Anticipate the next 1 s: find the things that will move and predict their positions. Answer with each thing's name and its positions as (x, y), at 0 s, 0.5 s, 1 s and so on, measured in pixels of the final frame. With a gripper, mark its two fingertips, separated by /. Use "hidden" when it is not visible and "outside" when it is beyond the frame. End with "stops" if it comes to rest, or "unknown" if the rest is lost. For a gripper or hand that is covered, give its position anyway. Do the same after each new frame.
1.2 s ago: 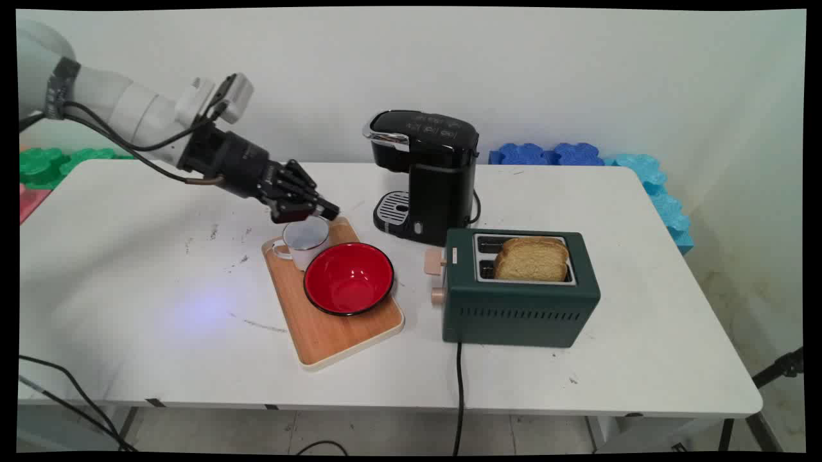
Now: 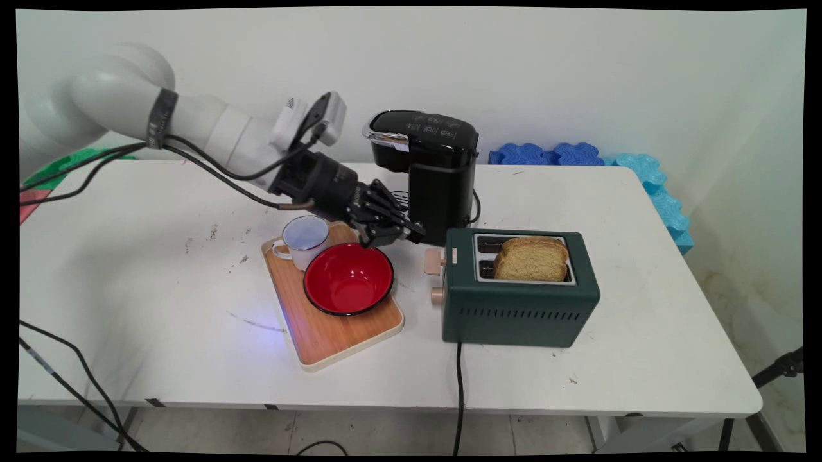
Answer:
black robot gripper: (424, 232)/(419, 240) (434, 245)/(428, 253) (437, 255)/(433, 263)

